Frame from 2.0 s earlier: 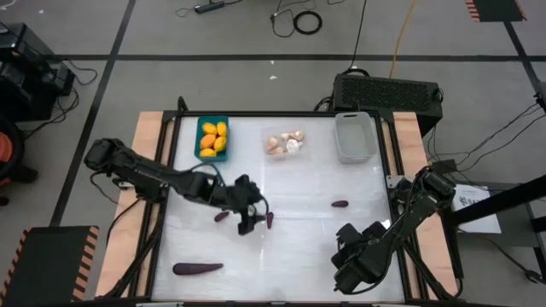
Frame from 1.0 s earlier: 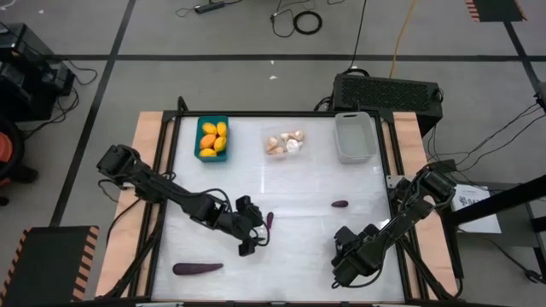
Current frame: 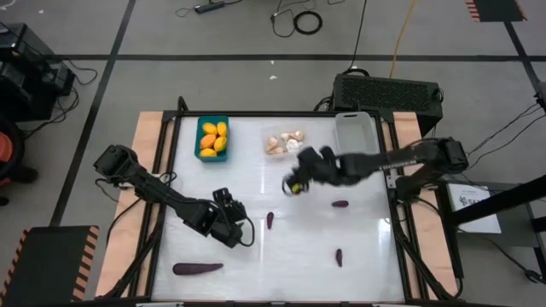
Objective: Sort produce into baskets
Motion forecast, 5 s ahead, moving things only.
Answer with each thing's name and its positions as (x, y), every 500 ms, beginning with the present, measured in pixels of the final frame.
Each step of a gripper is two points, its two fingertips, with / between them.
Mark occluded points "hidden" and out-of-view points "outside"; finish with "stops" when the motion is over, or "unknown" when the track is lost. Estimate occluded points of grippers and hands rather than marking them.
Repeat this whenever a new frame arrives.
robot's left gripper: (239, 203)/(244, 223) (242, 195)/(247, 214) (252, 186)/(259, 205) (259, 199)/(267, 216) (267, 208)/(276, 224) (268, 213)/(273, 226) (279, 209)/(281, 215) (286, 207)/(286, 210) (283, 218)/(279, 233) (277, 213)/(273, 228) (275, 217)/(274, 221)
robot's right gripper: (294, 168)/(300, 162) (293, 131)/(301, 126) (297, 130)/(306, 121) (303, 173)/(311, 161) (315, 215)/(322, 202) (314, 221)/(321, 208) (316, 225)/(322, 212) stops

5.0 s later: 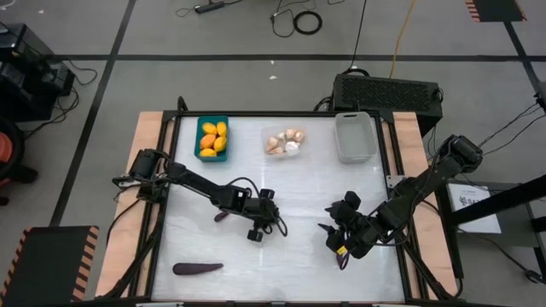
robot's left gripper: (275, 217)/(274, 221) (313, 178)/(313, 180) (352, 139)/(353, 141) (353, 132)/(356, 137) (348, 128)/(353, 136) (293, 155)/(295, 166) (266, 185)/(266, 199) (266, 178)/(268, 192) (248, 156)/(253, 168) (225, 145)/(231, 154) (225, 147)/(230, 156)
robot's right gripper: (318, 223)/(325, 210) (325, 221)/(330, 207) (336, 200)/(343, 186) (338, 199)/(345, 185) (338, 200)/(345, 187) (338, 207)/(345, 194) (341, 208)/(347, 196) (338, 207)/(342, 194) (336, 207)/(339, 194) (338, 209)/(342, 198) (334, 201)/(335, 197)

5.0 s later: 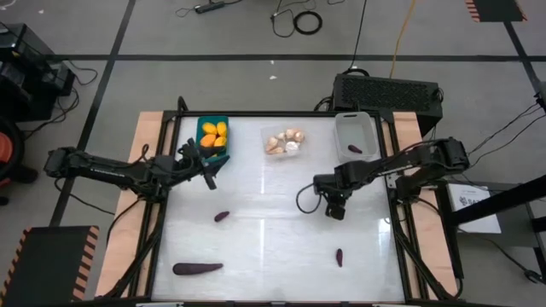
small purple eggplant: (222, 217) (222, 217) (222, 217) (222, 217) (222, 217) (222, 217) (222, 217) (226, 213) (244, 197) hidden hidden
robot's right gripper: (334, 201)/(335, 197) (334, 142)/(335, 140) (353, 130)/(357, 127) (334, 146)/(342, 139) (268, 187)/(270, 176) (231, 214)/(230, 203) (222, 221)/(220, 211) (224, 220)/(224, 215) (253, 186)/(253, 184) (313, 139)/(313, 137) (355, 127)/(356, 126)

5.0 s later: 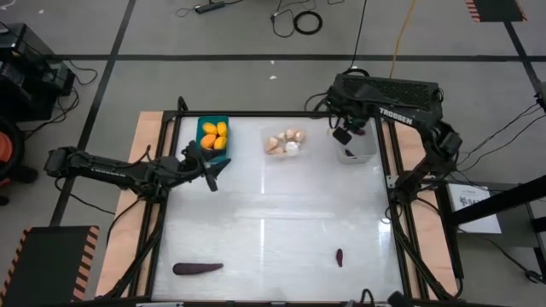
robot's right gripper: (355, 127)/(356, 126) (358, 139)/(363, 133) (349, 165)/(356, 159) (338, 232)/(345, 225) (339, 251)/(347, 247) (335, 257)/(343, 252) (337, 260)/(342, 256) (324, 246)/(325, 243) (310, 203)/(311, 200) (313, 160)/(315, 158) (345, 132)/(347, 130)

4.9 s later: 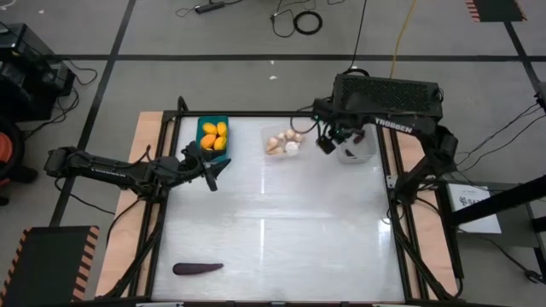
long purple eggplant: (197, 269) (197, 269) (197, 269) (197, 269) (197, 269) (197, 269) (197, 269) (198, 266) (210, 246) (258, 189) (305, 139)
robot's right gripper: (338, 137)/(340, 135) (350, 132)/(353, 129) (354, 139)/(360, 133) (294, 160)/(298, 153) (253, 229)/(252, 219) (225, 268)/(222, 257) (217, 272)/(213, 254) (217, 267)/(214, 257) (228, 242)/(228, 241) (267, 194)/(267, 192) (324, 138)/(325, 137)

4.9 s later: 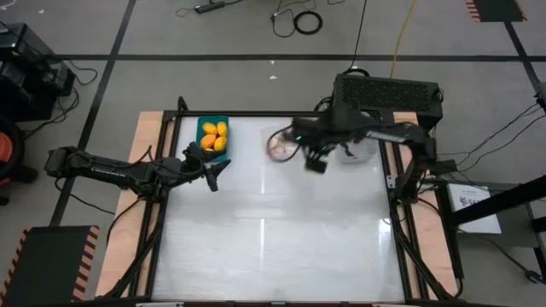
long purple eggplant: (305, 139) hidden hidden hidden hidden (351, 142) stops
robot's left gripper: (226, 152)/(231, 160) (226, 152)/(231, 160) (226, 152)/(231, 160) (226, 152)/(232, 160) (226, 152)/(232, 160) (226, 152)/(232, 160) (227, 153)/(233, 161) (230, 156)/(235, 165) (225, 154)/(230, 162) (226, 168)/(229, 179) (219, 175)/(223, 186)
robot's right gripper: (315, 150)/(316, 148) (367, 140)/(368, 139) (363, 147)/(366, 145) (362, 146)/(369, 140) (334, 153)/(341, 146) (304, 190)/(307, 181) (315, 186)/(318, 175) (327, 180)/(327, 171) (329, 187)/(329, 186) (329, 180)/(329, 180) (332, 177)/(332, 176)

